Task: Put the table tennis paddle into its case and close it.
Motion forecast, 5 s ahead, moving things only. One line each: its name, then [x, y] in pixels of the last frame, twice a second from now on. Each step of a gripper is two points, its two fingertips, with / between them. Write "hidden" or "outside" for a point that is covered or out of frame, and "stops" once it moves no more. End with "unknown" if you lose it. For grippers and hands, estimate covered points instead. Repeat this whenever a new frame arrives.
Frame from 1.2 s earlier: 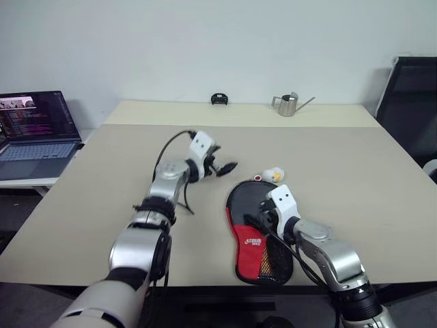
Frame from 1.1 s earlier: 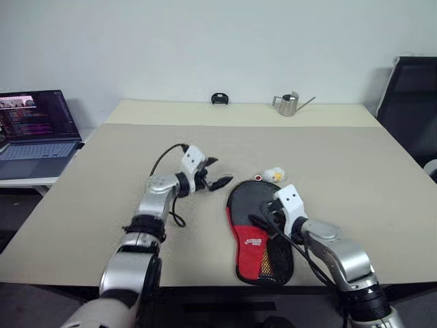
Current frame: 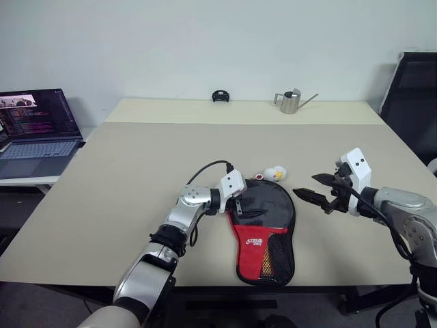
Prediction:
white plush zipper charm: [273, 175] [273, 175] [273, 175] [273, 175] [273, 174] [273, 173] [293, 178] [320, 191] [326, 214] [327, 241] [329, 272]
red and black paddle case: [262, 231] [262, 231] [262, 231] [262, 231] [262, 231] [262, 231] [265, 232] [267, 233] [269, 233] [270, 235] [272, 237]
left gripper: [268, 210]/[255, 200] [267, 216]/[258, 197] [267, 217]/[258, 197] [267, 217]/[258, 197] [266, 218]/[257, 198] [266, 218]/[257, 198] [268, 219]/[259, 199] [271, 220]/[262, 201] [272, 221]/[263, 201] [273, 222]/[264, 202] [275, 225]/[267, 205]
right gripper: [292, 190]/[311, 176] [285, 173]/[305, 162] [267, 164]/[285, 157] [263, 166]/[278, 160] [264, 169]/[275, 164] [266, 170]/[273, 166] [286, 175]/[293, 171] [312, 188]/[319, 185] [316, 212]/[324, 209] [317, 241]/[324, 237] [317, 274]/[324, 266]

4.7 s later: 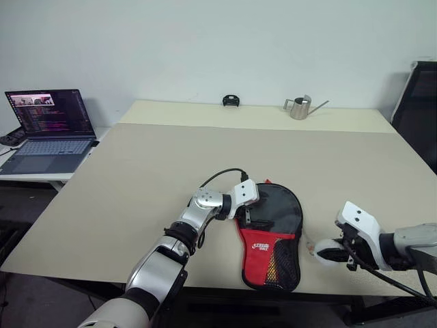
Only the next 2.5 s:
white plush zipper charm: [328, 253] [330, 284] [319, 317] [308, 323] [290, 324] [280, 313]
left gripper: [274, 223]/[265, 203] [277, 226]/[268, 206] [277, 227]/[268, 207] [277, 228]/[268, 208] [277, 228]/[268, 208] [264, 223]/[257, 196]
right gripper: [317, 254]/[324, 248] [318, 288]/[324, 277] [310, 321]/[316, 311] [296, 327]/[292, 314] [286, 266]/[291, 311] [292, 204]/[300, 184]

